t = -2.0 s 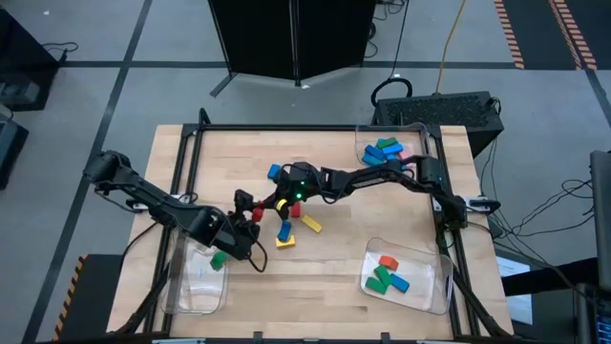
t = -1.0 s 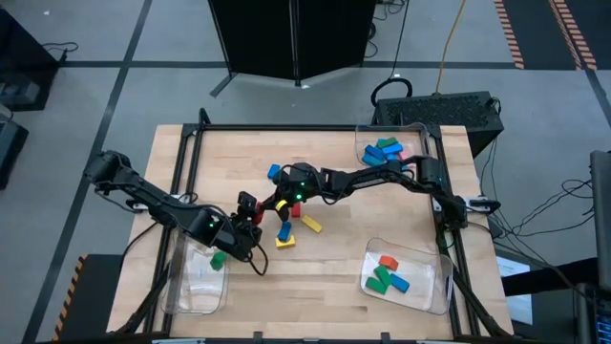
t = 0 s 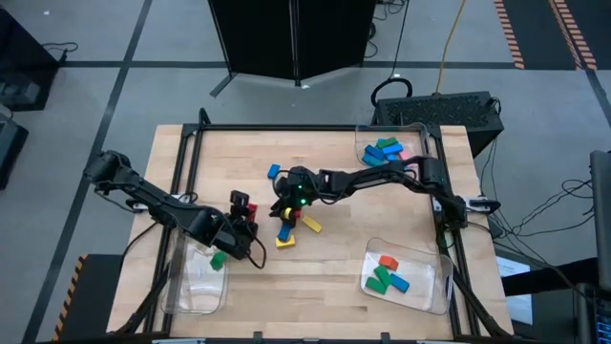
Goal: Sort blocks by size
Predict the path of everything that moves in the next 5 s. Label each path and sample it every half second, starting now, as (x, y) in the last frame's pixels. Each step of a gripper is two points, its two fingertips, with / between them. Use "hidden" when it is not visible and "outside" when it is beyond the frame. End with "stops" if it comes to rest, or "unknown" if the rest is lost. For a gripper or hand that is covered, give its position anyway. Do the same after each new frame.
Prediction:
red arch block: (250, 213) (242, 213) (226, 219) (216, 230) (216, 243) (217, 256) stops
robot's left gripper: (255, 211)/(253, 219) (246, 211)/(245, 219) (231, 214)/(230, 223) (217, 225)/(217, 233) (222, 247)/(220, 255) (221, 254)/(220, 263) (219, 257)/(218, 268) (204, 240)/(205, 258) (210, 230)/(210, 248) (219, 203)/(223, 221) (221, 193)/(227, 211)
robot's right gripper: (269, 213)/(270, 208) (274, 207)/(276, 202) (276, 203)/(277, 197) (276, 201)/(278, 195) (277, 200)/(279, 194) (278, 197)/(279, 191) (278, 199)/(279, 193) (284, 191)/(286, 185) (292, 214)/(292, 207) (281, 220)/(281, 214) (283, 222)/(284, 215)

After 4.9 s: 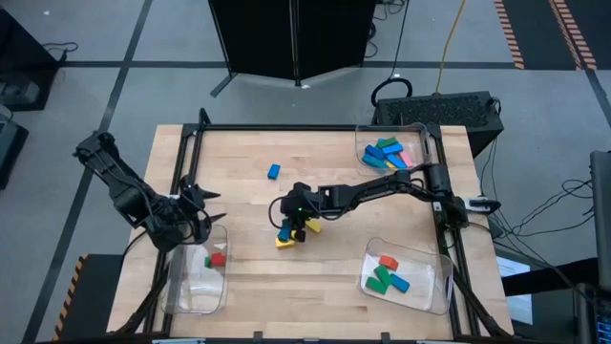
red arch block: (218, 260) (218, 260) (218, 260) (218, 260) (217, 266) (214, 281) (213, 287) stops
blue arch block: (284, 230) (286, 230) (286, 229) (286, 229) (286, 229) (286, 229) (286, 227) (284, 225) (270, 231) (265, 232) (263, 232)
robot's left gripper: (221, 195)/(226, 213) (222, 192)/(228, 209) (217, 226)/(215, 245) (224, 245)/(219, 263) (217, 260)/(211, 277) (219, 260)/(212, 278) (228, 228)/(225, 247) (236, 218)/(235, 237) (249, 230)/(245, 247) (263, 231)/(259, 247) (267, 233)/(263, 248)
robot's right gripper: (283, 221)/(284, 214) (285, 224)/(286, 217) (288, 223)/(289, 220) (288, 223)/(289, 221) (289, 223)/(289, 220) (289, 221)/(289, 219) (289, 219)/(289, 217) (286, 218)/(287, 215) (273, 223)/(273, 221) (267, 226)/(267, 223) (264, 225)/(264, 223)

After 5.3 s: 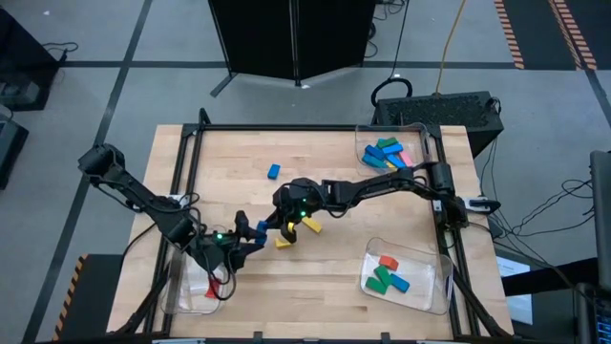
blue arch block: (262, 232) (261, 230) (259, 228) (254, 224) (248, 222) (238, 221) (228, 227) (219, 234) (210, 252) (205, 263) (205, 267)
robot's left gripper: (267, 236)/(264, 246) (268, 237)/(266, 244) (265, 231)/(264, 240) (259, 224)/(259, 233) (254, 218)/(254, 228) (243, 214)/(244, 224) (234, 220)/(235, 229) (226, 229)/(227, 238) (218, 247)/(219, 256) (211, 258)/(211, 267) (210, 259)/(210, 269)
robot's right gripper: (264, 225)/(264, 223) (264, 225)/(264, 223) (262, 222)/(263, 217) (271, 215)/(273, 210) (280, 221)/(282, 215) (286, 225)/(287, 219) (296, 217)/(298, 211) (308, 217)/(310, 211) stops

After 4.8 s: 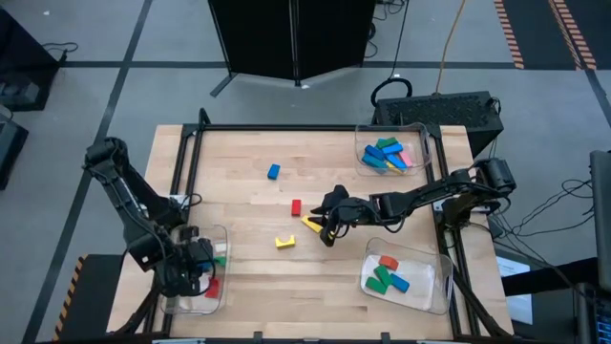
robot's left gripper: (208, 261)/(208, 270) (208, 256)/(209, 272) (211, 244)/(213, 262) (223, 218)/(228, 236) (232, 203)/(239, 220) (240, 199)/(247, 216) (259, 212)/(262, 230) (266, 221)/(266, 238) (265, 222)/(264, 239) (265, 226)/(263, 243) (265, 229)/(263, 246)
robot's right gripper: (309, 218)/(311, 212) (309, 218)/(311, 212) (310, 219)/(313, 213) (299, 229)/(300, 223) (289, 241)/(289, 231) (294, 247)/(294, 229) (291, 248)/(291, 231) (291, 250)/(290, 234) (290, 244)/(290, 236) (286, 239)/(286, 232) (280, 239)/(280, 231)

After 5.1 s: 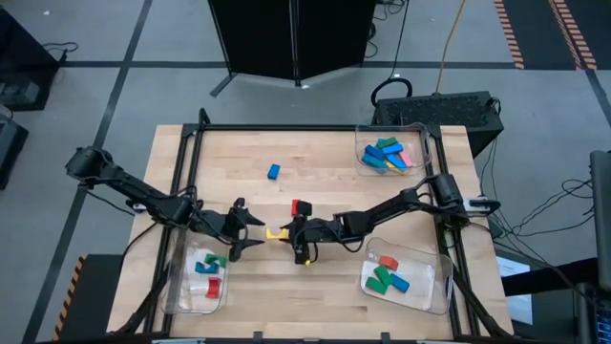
yellow arch block: (277, 234) (278, 226) (278, 221) (277, 220) (277, 220) (276, 219) (276, 218) (273, 218) (263, 222) (241, 231) (218, 241)
robot's left gripper: (265, 226)/(264, 243) (266, 217)/(268, 233) (270, 212)/(272, 228) (270, 210)/(273, 225) (272, 209)/(274, 221) (272, 211)/(274, 223) (273, 214)/(274, 221) (272, 217)/(273, 224) (257, 219)/(257, 227) (232, 227)/(232, 235) (203, 234)/(204, 242)
robot's right gripper: (280, 238)/(280, 229) (281, 227)/(283, 219) (283, 219)/(285, 212) (282, 219)/(284, 212) (282, 219)/(284, 212) (281, 218)/(283, 211) (281, 218)/(283, 210) (283, 218)/(288, 207) (284, 229)/(289, 212) stops

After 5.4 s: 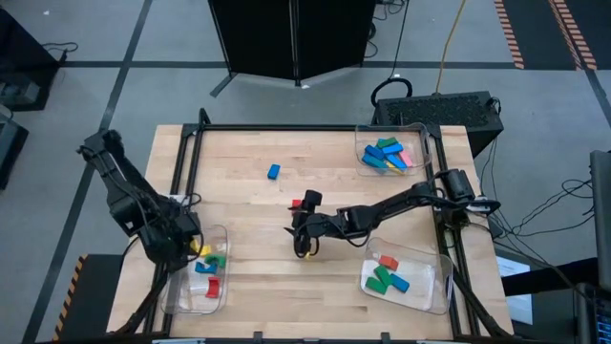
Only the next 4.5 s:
robot's left gripper: (195, 244)/(196, 252) (189, 244)/(190, 253) (191, 247)/(192, 255) (192, 245)/(193, 256) (199, 244)/(199, 256) (211, 213)/(213, 226) (237, 189)/(239, 201) (254, 173)/(256, 186) (260, 168)/(262, 180) (259, 155)/(263, 166)
robot's right gripper: (285, 226)/(289, 208) (284, 224)/(289, 207) (284, 222)/(290, 205) (286, 214)/(292, 198) (284, 210)/(290, 195) (284, 202)/(291, 188) (276, 192)/(283, 178) (272, 185)/(278, 171) (274, 185)/(278, 171) (272, 180)/(276, 166)

